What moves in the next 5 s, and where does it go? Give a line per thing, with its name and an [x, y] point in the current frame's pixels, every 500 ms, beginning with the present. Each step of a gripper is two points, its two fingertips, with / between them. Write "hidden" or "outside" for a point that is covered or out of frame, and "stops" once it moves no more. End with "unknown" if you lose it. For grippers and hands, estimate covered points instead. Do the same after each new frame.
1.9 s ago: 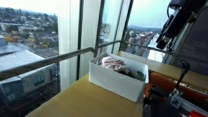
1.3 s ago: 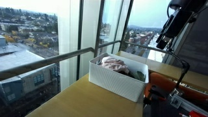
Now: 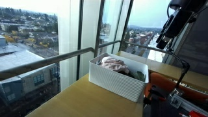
pale pink garment: [114, 65] [114, 65] [114, 65] [114, 65] [114, 65] [114, 65] [114, 65] [114, 65] [114, 66] [113, 67] [110, 57]
gripper: [158, 43]/[159, 48] [158, 43]/[159, 48] [158, 43]/[159, 48] [158, 43]/[159, 48] [158, 43]/[159, 48] [150, 44]/[149, 49] [130, 49]/[127, 55] [120, 57]/[117, 63] [117, 63]/[114, 70] [114, 69]/[112, 73] [112, 64]/[112, 65]

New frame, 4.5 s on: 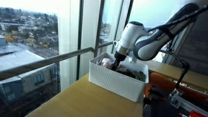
pale pink garment: [113, 67] [110, 56] [107, 45] [105, 36] [104, 53] [103, 70] [100, 85] [96, 100] [93, 111] [93, 110] [92, 109]
gripper: [114, 69]/[112, 73] [112, 63]/[112, 64] [112, 42]/[111, 43] [110, 20]/[108, 20] [105, 3]/[104, 2] [108, 53]/[107, 55] [105, 93]/[104, 95] [97, 100]/[96, 102] [94, 114]/[93, 116] [94, 95]/[88, 104] [106, 62]/[98, 66]

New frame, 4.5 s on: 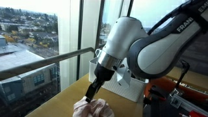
brown plush animal: hidden [124, 71] [124, 71] [124, 71] [124, 72] [125, 72] [125, 68] [125, 57] [123, 45] [124, 28] [126, 37]
white knitted cloth: hidden [112, 71] [112, 71] [112, 71] [112, 71] [112, 71] [113, 69] [113, 62] [108, 52] [105, 37] [103, 49]
gripper: [95, 93]/[88, 101] [107, 61]/[99, 65] [114, 60]/[108, 63] [119, 65]/[113, 69] [120, 69]/[115, 72] [118, 72]/[116, 73] [117, 67]/[116, 68] [116, 49]/[114, 49] [109, 38]/[107, 38] [111, 11]/[109, 10] [107, 21]/[104, 21]

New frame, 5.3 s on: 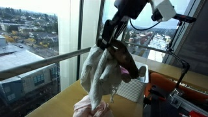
brown plush animal: [124, 58] [120, 84] [114, 98] [109, 102] stops
white knitted cloth: [100, 75] [103, 98] [98, 105] [94, 106] [93, 107] [93, 105] stops
gripper: [105, 46]/[102, 48] [104, 77]/[101, 80] [97, 91]/[95, 94] [90, 99]/[88, 103] [87, 98]/[81, 106] [88, 81]/[79, 91] [93, 66]/[84, 72] [104, 52]/[97, 55] [113, 59]/[107, 62] [119, 67]/[113, 71] [120, 73]/[114, 77]

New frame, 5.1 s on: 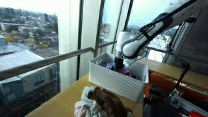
magenta garment: [122, 73] [122, 74] [121, 73] [117, 71] [111, 68] [108, 63] [108, 41] [109, 34] [121, 16] [120, 45] [119, 75]
cream towel: hidden hidden hidden hidden [93, 69] [91, 66] [89, 49] [82, 47] [83, 26] [80, 57] [77, 88]
purple patterned garment: [112, 68] [112, 69] [111, 68] hidden hidden hidden [94, 44] [90, 40] [83, 41] [82, 56] [82, 72]
white plastic basket: [118, 77] [118, 77] [118, 77] [117, 78] [115, 79] [114, 81] stops
gripper: [119, 73]/[113, 77] [117, 75]/[113, 78] [115, 76]/[114, 77] [110, 71]/[110, 71] [100, 65]/[100, 65] [97, 59]/[97, 59] [99, 31]/[99, 31] [96, 23]/[96, 23] outside outside [101, 48]/[101, 48]

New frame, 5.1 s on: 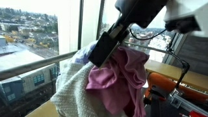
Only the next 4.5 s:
magenta garment: [119, 83] [100, 92] [87, 99] [86, 108] [89, 116] stops
cream towel: [77, 96] [65, 103] [54, 108] [50, 110] hidden hidden hidden hidden hidden hidden
purple patterned garment: [82, 76] [75, 89] [69, 97] [66, 103] [67, 108] [69, 109] stops
gripper: [98, 62]/[98, 62] [87, 82]/[87, 82] [72, 87]/[72, 87] [70, 100]/[70, 100] outside [76, 90]/[62, 103] [89, 57]/[77, 62] [106, 45]/[98, 47] [113, 48]/[107, 50] [118, 66]/[112, 69]

